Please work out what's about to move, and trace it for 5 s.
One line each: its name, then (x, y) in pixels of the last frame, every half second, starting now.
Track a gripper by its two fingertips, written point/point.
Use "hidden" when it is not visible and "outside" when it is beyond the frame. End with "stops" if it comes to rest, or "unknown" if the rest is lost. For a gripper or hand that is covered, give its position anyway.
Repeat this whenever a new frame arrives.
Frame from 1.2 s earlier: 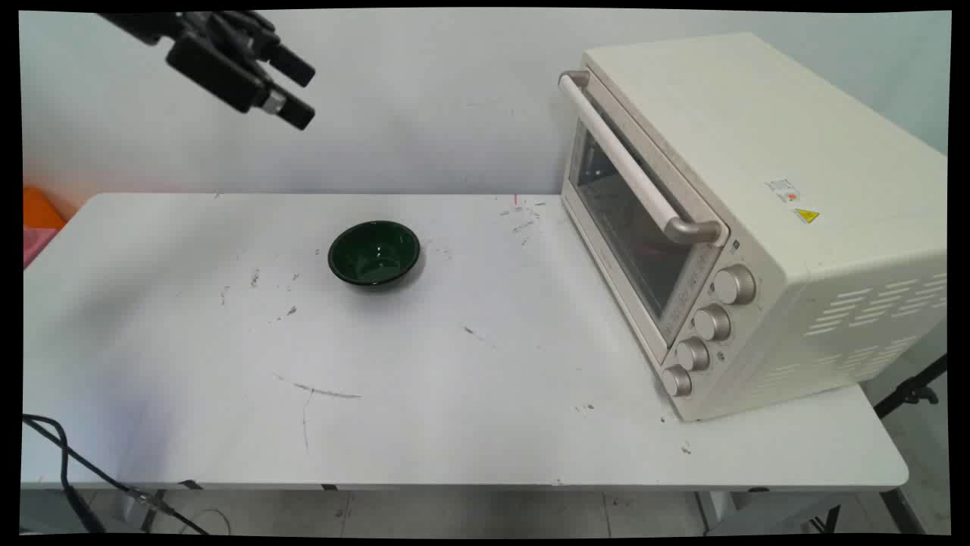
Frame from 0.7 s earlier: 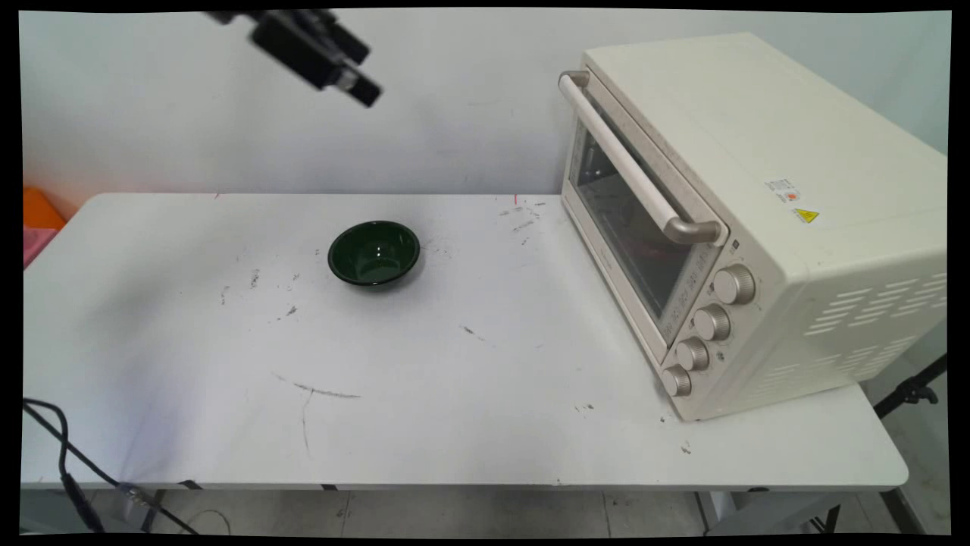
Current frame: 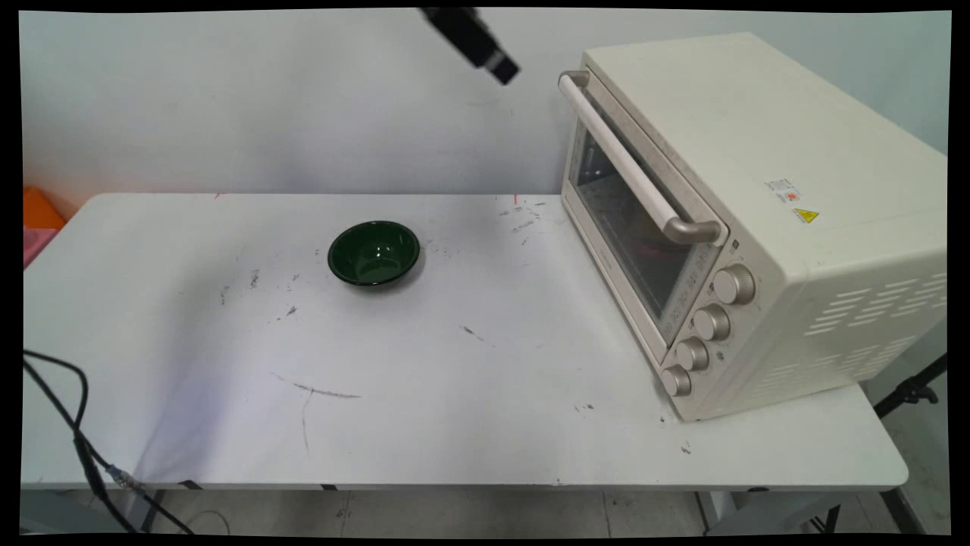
toaster oven glass door with handle: (634, 205) (634, 205) (634, 205) (634, 205) (634, 205) (630, 206) (621, 209) (603, 216) (585, 224) (572, 233) (563, 241)
black robot gripper: (512, 77)/(505, 65) (564, 100)/(556, 87) (616, 123)/(607, 108) (639, 137)/(629, 124) (638, 150)/(630, 138) (630, 158)/(622, 146) (611, 164)/(603, 152) (572, 177)/(565, 165) (541, 190)/(534, 179) (522, 204)/(516, 193) (508, 217)/(503, 206)

